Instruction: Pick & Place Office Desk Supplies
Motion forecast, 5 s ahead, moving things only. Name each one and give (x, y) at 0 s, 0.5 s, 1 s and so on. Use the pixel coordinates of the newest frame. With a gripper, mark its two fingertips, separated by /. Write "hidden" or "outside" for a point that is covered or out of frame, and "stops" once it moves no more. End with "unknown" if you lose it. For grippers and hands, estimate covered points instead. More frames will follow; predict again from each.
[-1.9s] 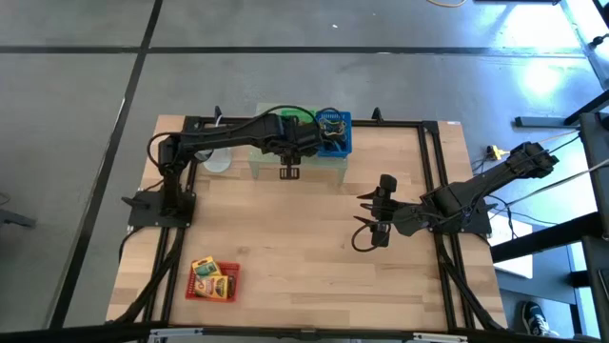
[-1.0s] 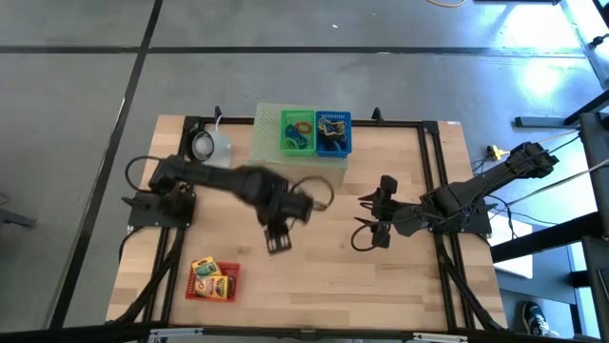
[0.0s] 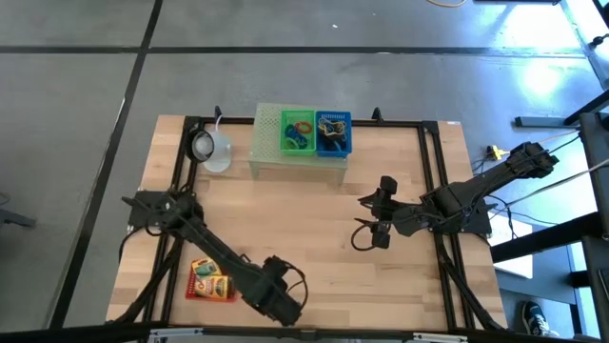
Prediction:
red basket with crayon boxes: (212, 282) (212, 282) (212, 282) (215, 280) (236, 270) (256, 260) (272, 244) (274, 203) (270, 157) (257, 139) (255, 128)
robot's left gripper: (253, 283)/(259, 290) (238, 280)/(245, 287) (227, 283)/(234, 288) (231, 283)/(238, 288) (234, 284)/(238, 287) (246, 284)/(246, 284) (279, 274)/(279, 275) (275, 232)/(275, 232) (272, 188)/(272, 188) (257, 167)/(257, 167) (253, 150)/(253, 150)

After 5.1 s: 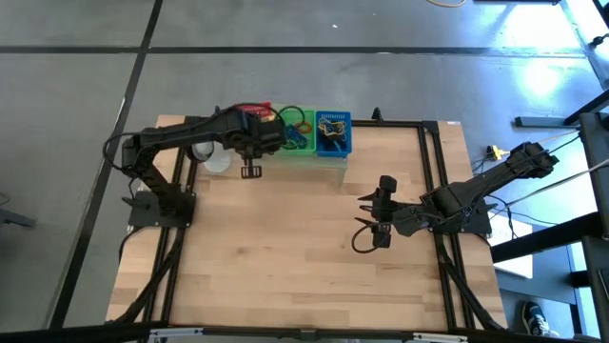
robot's right gripper: (356, 218)/(358, 200) (356, 218)/(358, 200) (356, 218)/(358, 200) (356, 218)/(358, 200) (356, 218)/(358, 200) (356, 218)/(359, 200) (356, 220)/(358, 202) (358, 230)/(358, 212) stops

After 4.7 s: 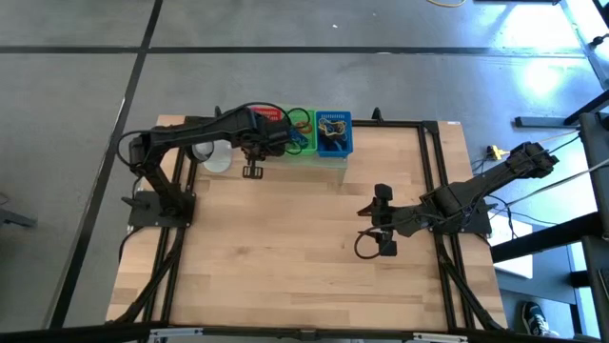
robot's left gripper: (260, 152)/(260, 152) (262, 154)/(262, 154) (261, 151)/(261, 151) (263, 147)/(263, 153) (261, 142)/(261, 151) (252, 141)/(254, 151) (260, 167)/(262, 177) (262, 182)/(263, 190) (249, 180)/(250, 188) (247, 180)/(248, 187) (243, 176)/(244, 184)

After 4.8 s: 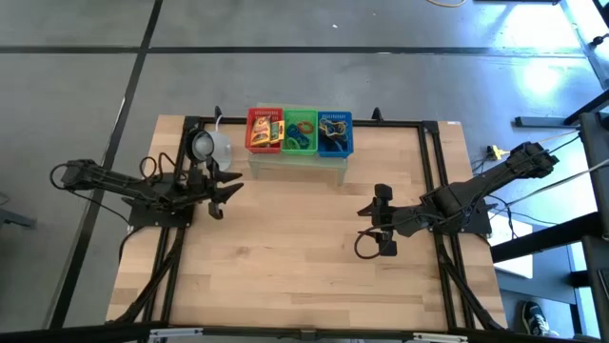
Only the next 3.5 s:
robot's right gripper: (358, 232)/(358, 214) (358, 232)/(358, 214) (357, 232)/(356, 214) (351, 233)/(348, 214) (344, 237)/(341, 217) (349, 197)/(356, 179) (375, 194)/(378, 175) (397, 182)/(402, 165)

